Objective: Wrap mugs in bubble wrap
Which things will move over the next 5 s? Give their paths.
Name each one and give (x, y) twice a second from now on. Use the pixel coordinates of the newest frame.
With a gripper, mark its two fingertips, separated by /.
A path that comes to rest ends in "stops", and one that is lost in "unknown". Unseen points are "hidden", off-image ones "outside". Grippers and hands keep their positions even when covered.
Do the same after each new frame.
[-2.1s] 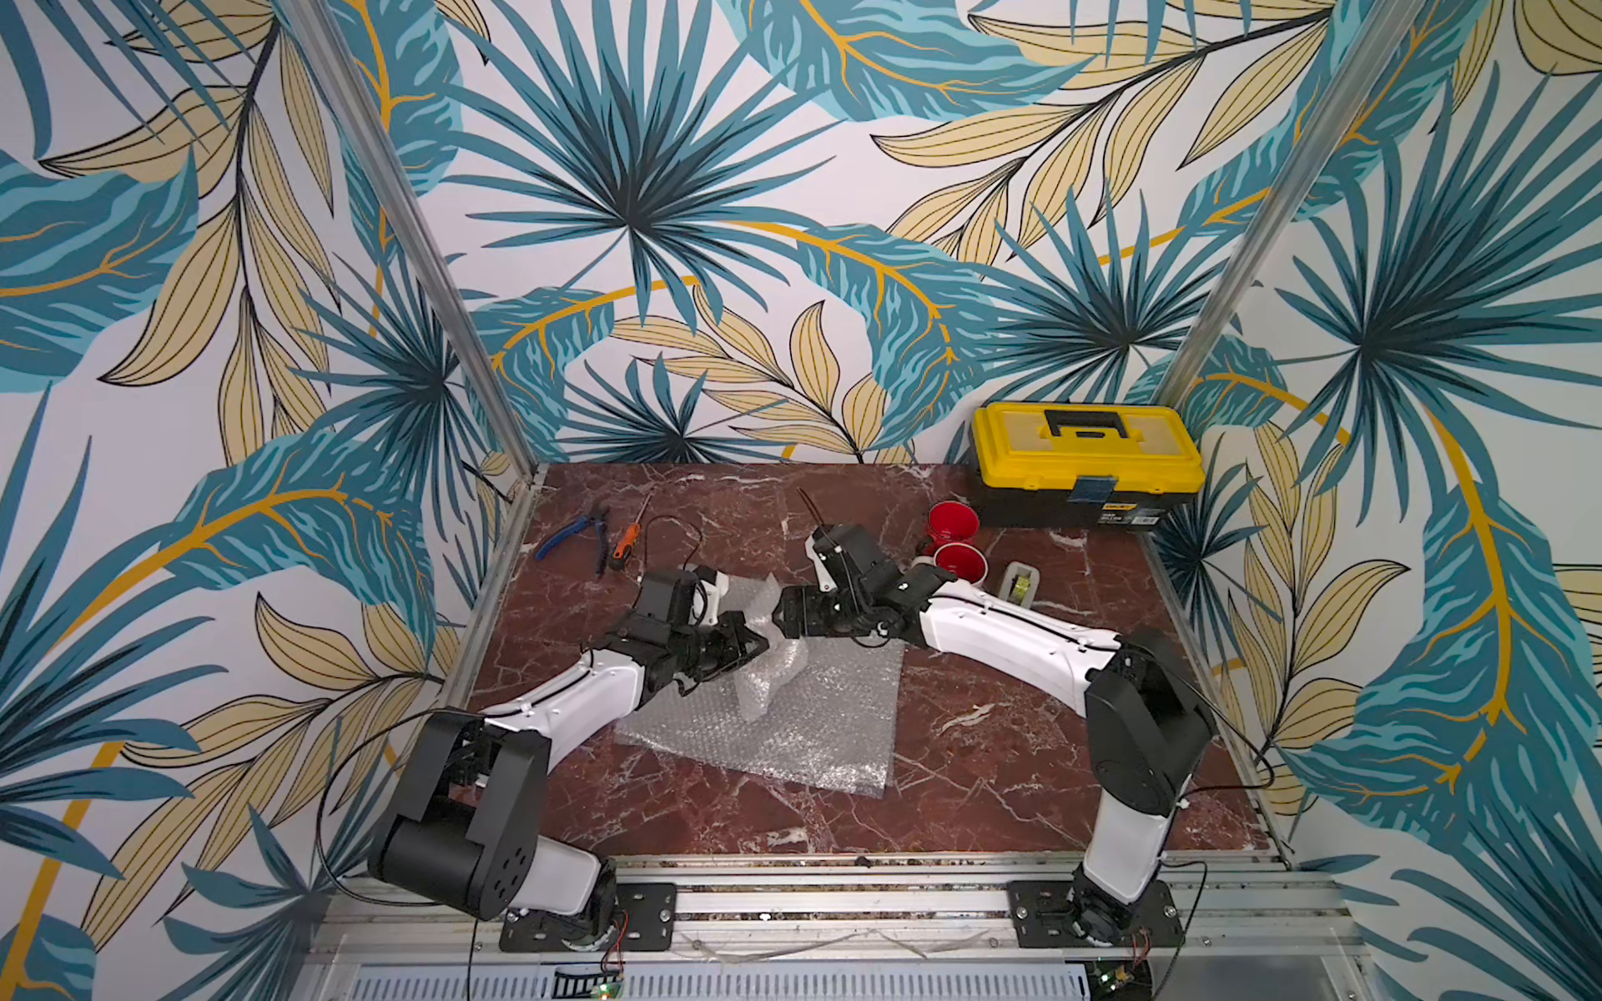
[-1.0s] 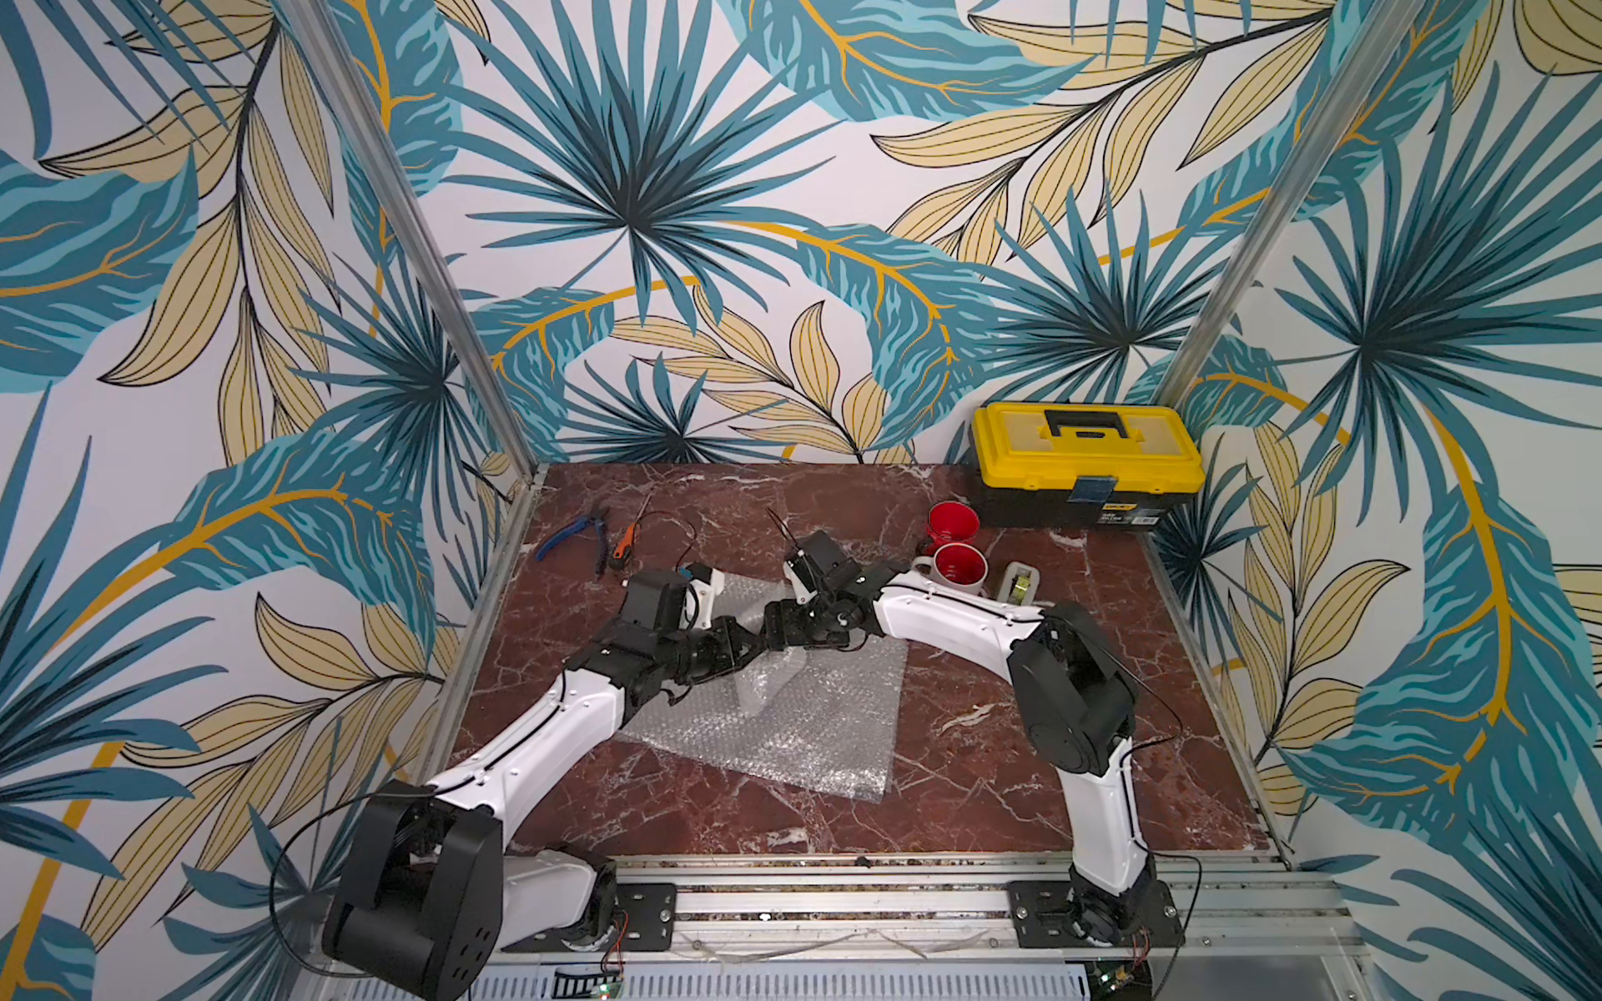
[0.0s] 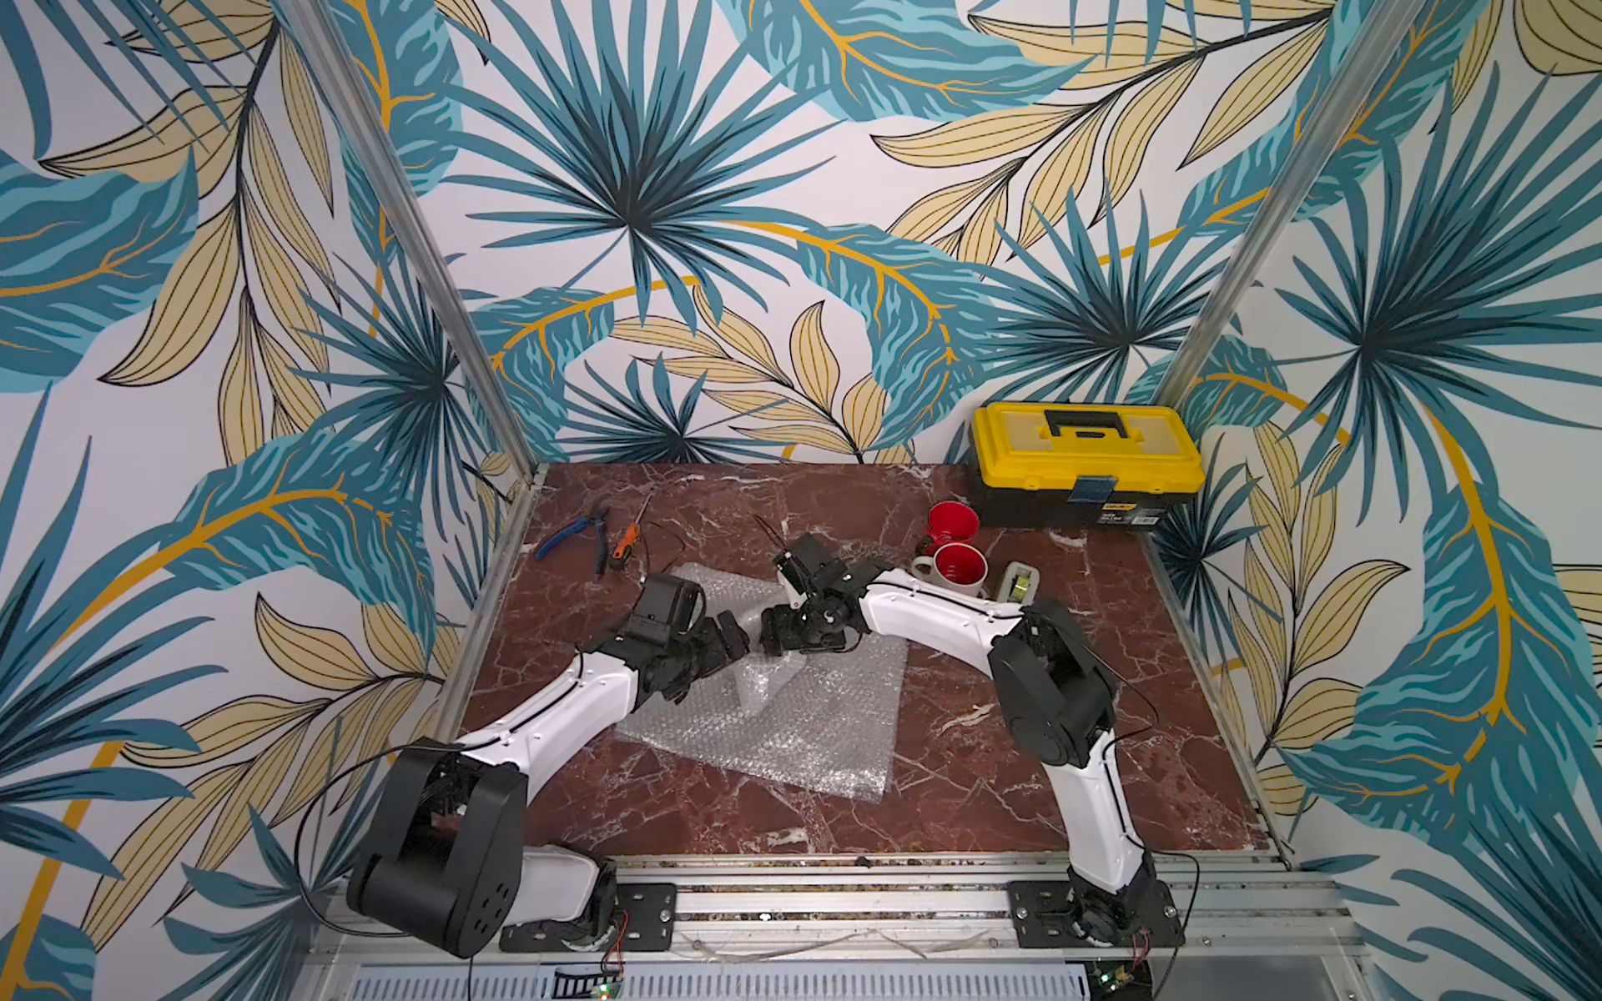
robot's left gripper: (696, 669)/(745, 639) (708, 669)/(752, 641) (715, 655)/(745, 634) stops
robot's right gripper: (764, 647)/(805, 644) (764, 648)/(804, 645) (764, 648)/(803, 645) (795, 619)/(837, 615) (963, 585)/(999, 598) (1017, 596)/(1039, 618) (1011, 591)/(1027, 608) (1005, 592)/(1017, 609) (1008, 591)/(1014, 603) stops

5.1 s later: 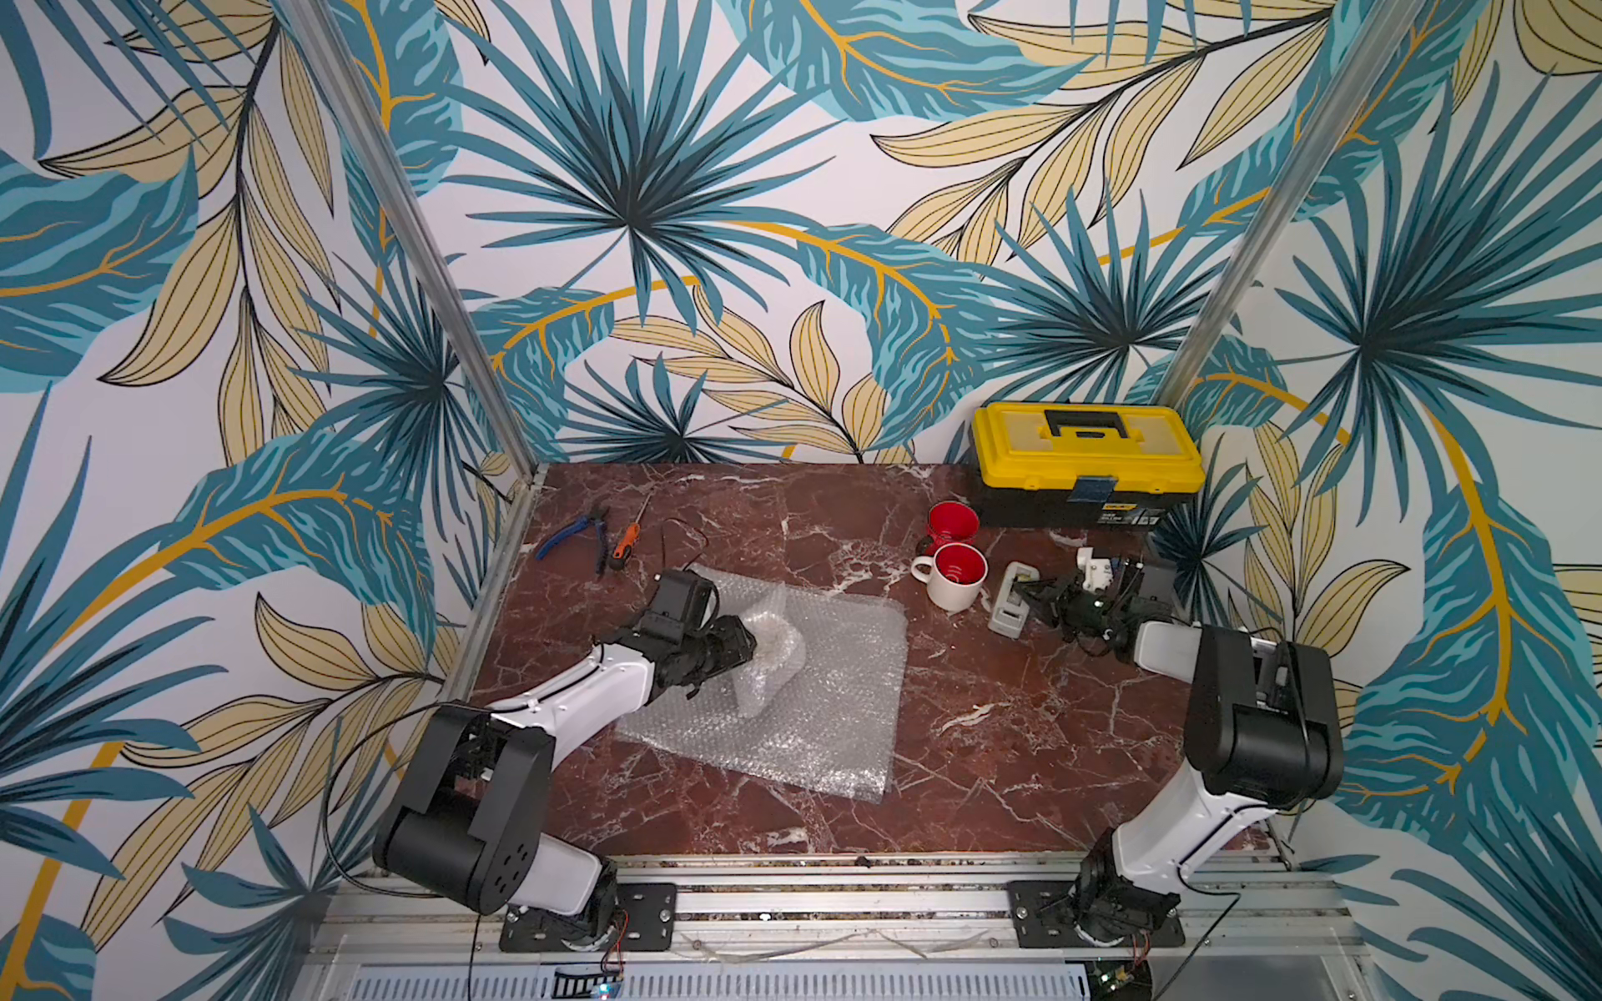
robot's right gripper: (1016, 586)/(1016, 587) (1019, 594)/(1019, 595) (1008, 628)/(1008, 629) (998, 659)/(999, 660) (998, 680)/(999, 681) (1007, 686)/(1008, 686) (1014, 689)/(1015, 690) (1020, 697)/(1021, 698) (1039, 712)/(1041, 713) (1017, 653)/(1018, 654) (873, 595)/(874, 595)

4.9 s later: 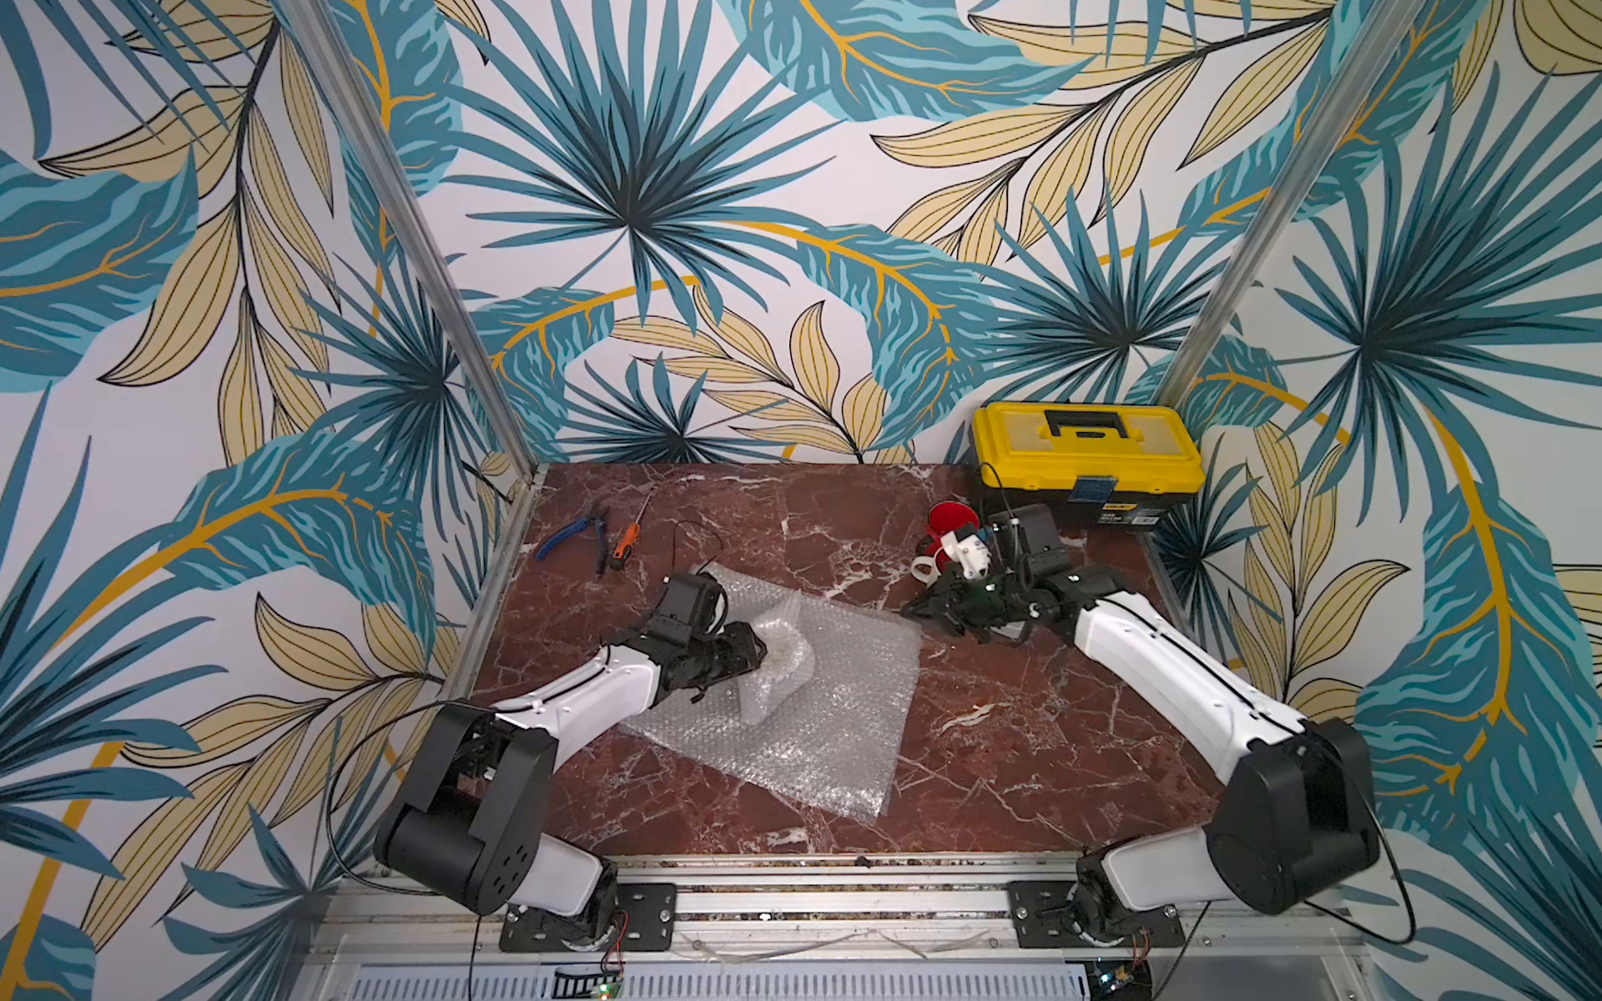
robot's right gripper: (904, 611)/(905, 612) (788, 561)/(789, 561) (758, 591)/(759, 592) (763, 623)/(764, 624) (770, 645)/(771, 645) (775, 662)/(776, 662) (781, 669)/(783, 669) (782, 667)/(787, 667) (783, 656)/(797, 655) (786, 654)/(803, 654) (772, 648)/(781, 649)

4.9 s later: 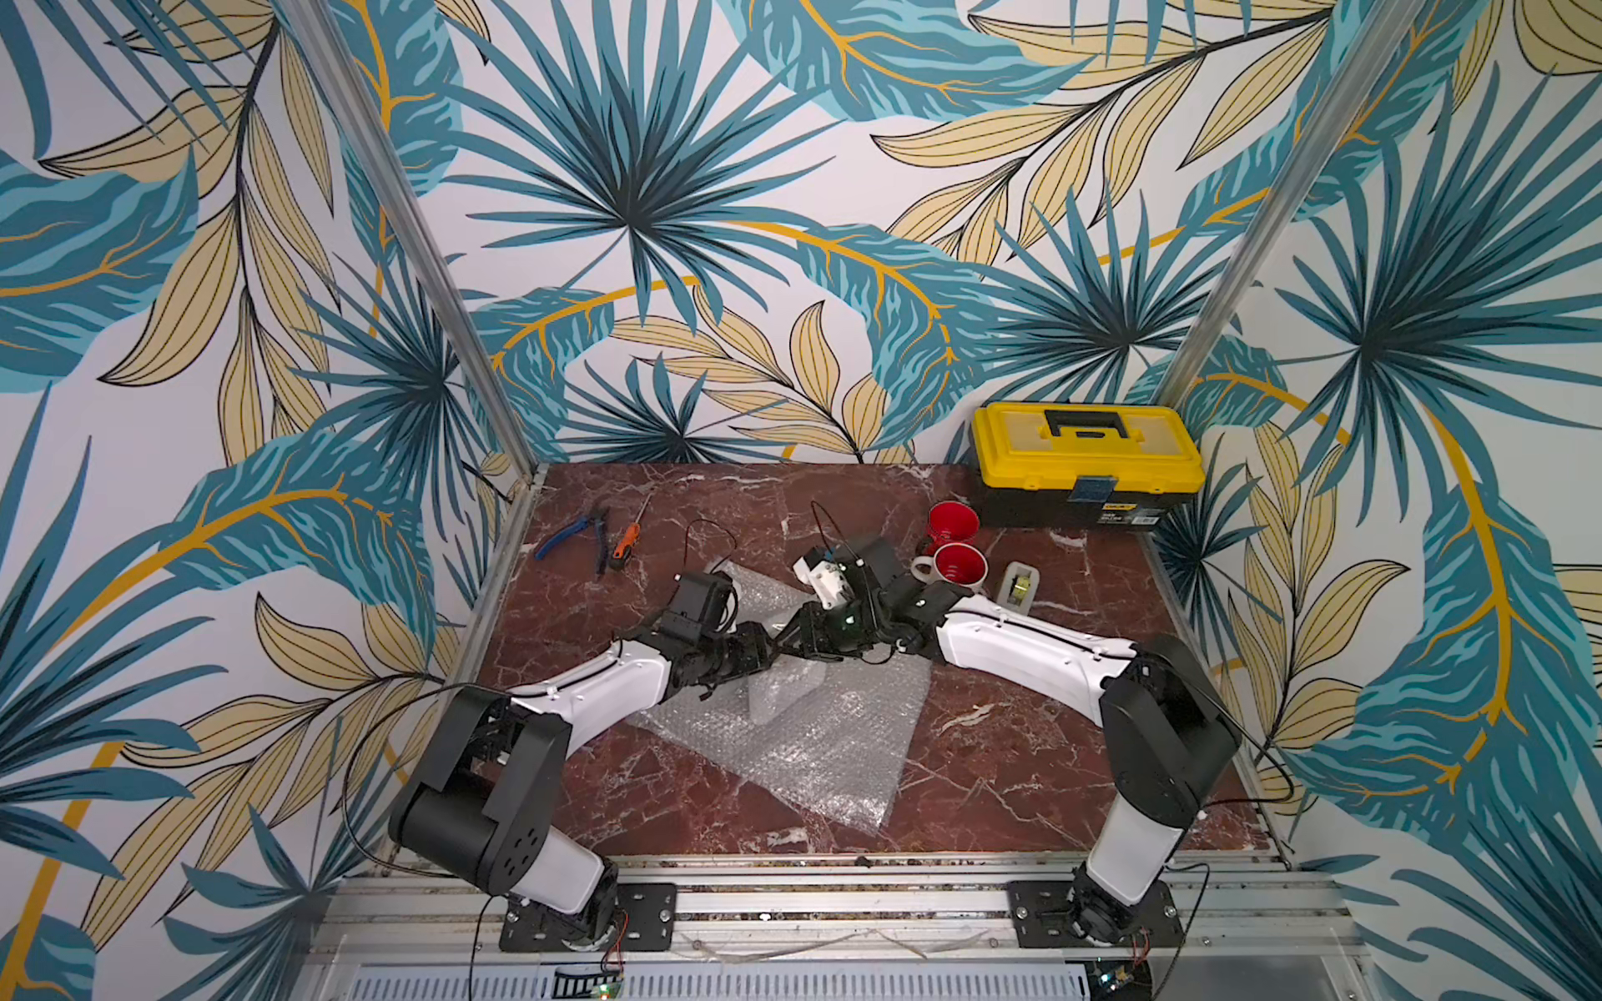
robot's right gripper: (773, 645)/(783, 647) (779, 661)/(788, 659) (782, 661)/(791, 656) (774, 657)/(806, 644) (776, 657)/(810, 649) (797, 646)/(836, 641) (792, 612)/(837, 605) (779, 614)/(823, 609) (775, 612)/(816, 617) (783, 598)/(822, 611) (795, 589)/(814, 593)

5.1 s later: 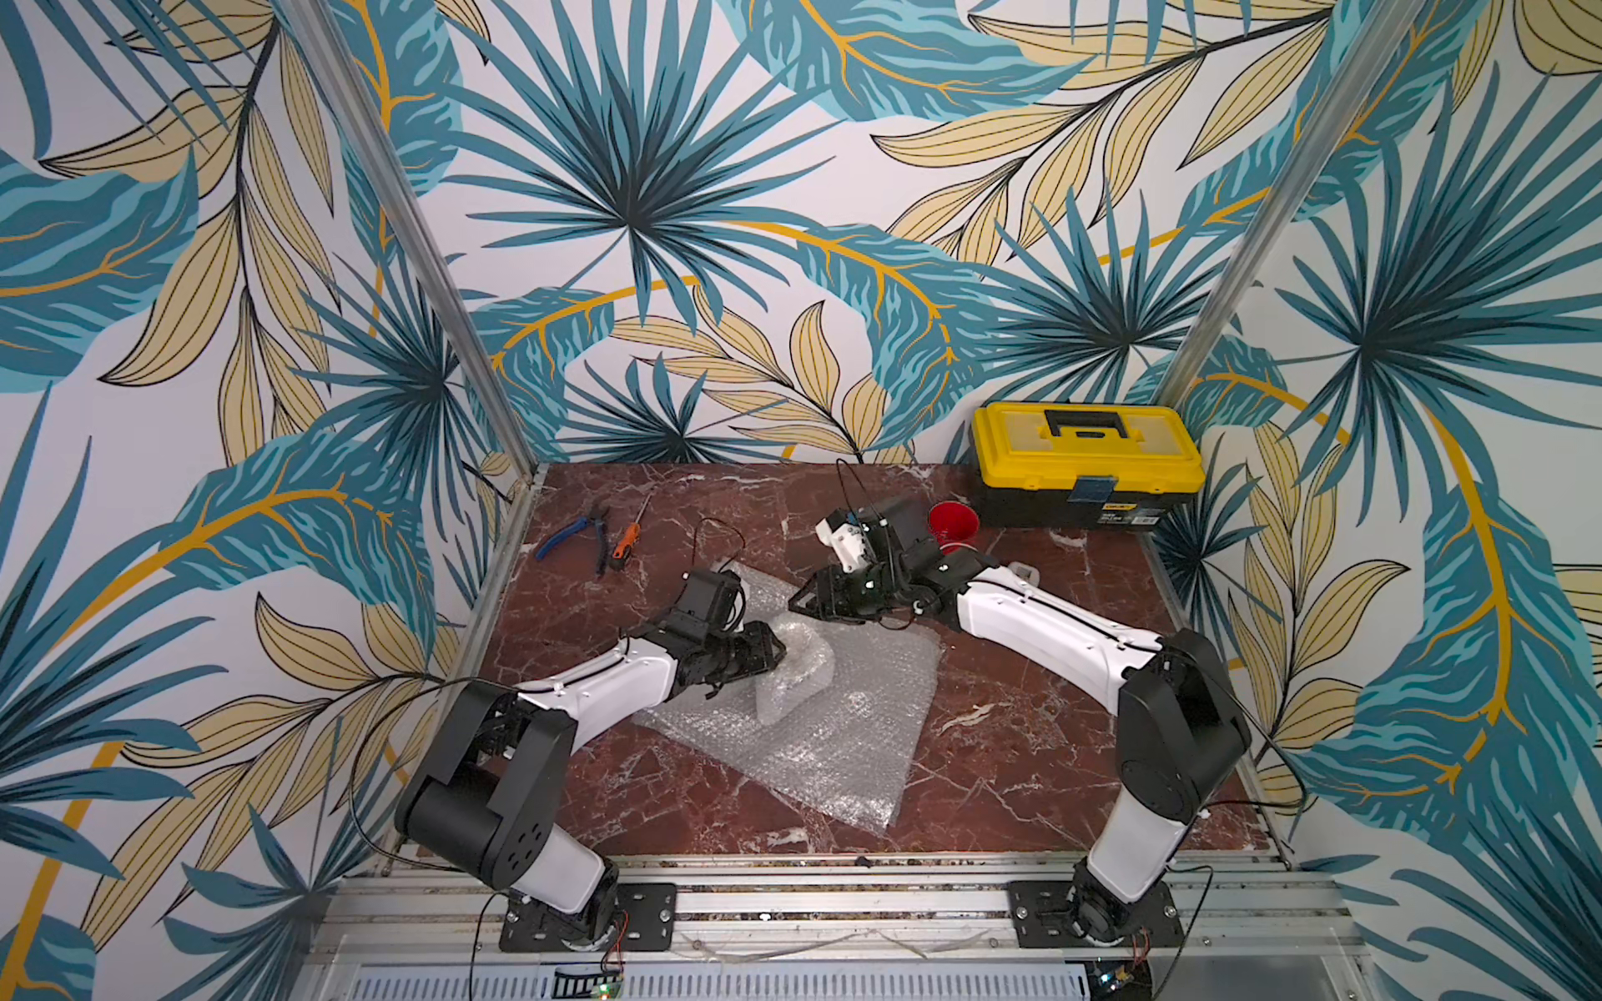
robot's right gripper: (790, 604)/(806, 606) (785, 633)/(802, 635) (783, 644)/(794, 646) (781, 647)/(787, 648) (787, 659)/(788, 659) (786, 662)/(788, 662) (791, 673)/(794, 673) (791, 679)/(795, 680) (791, 680)/(797, 681) stops

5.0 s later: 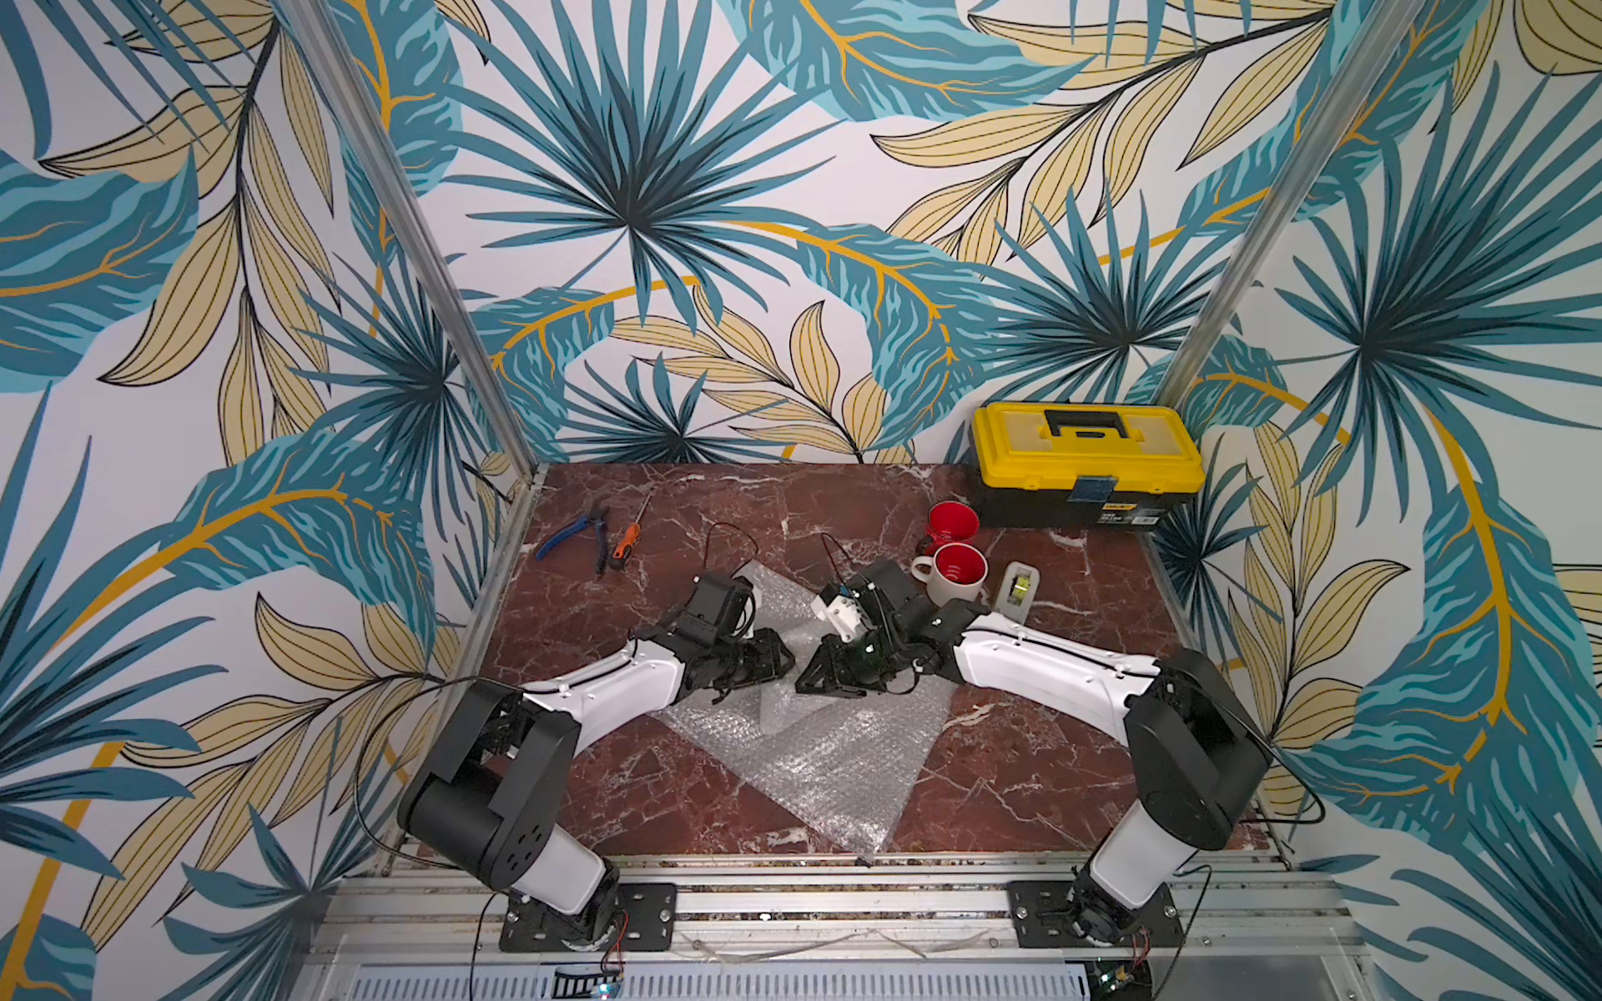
robot's right gripper: (797, 689)/(805, 690) (796, 690)/(809, 692) (784, 686)/(812, 694) (787, 684)/(811, 692) (795, 689)/(822, 696) (804, 685)/(831, 691) (809, 679)/(841, 685) (821, 672)/(866, 679) (831, 678)/(885, 686) (817, 678)/(858, 680) (827, 672)/(867, 677)

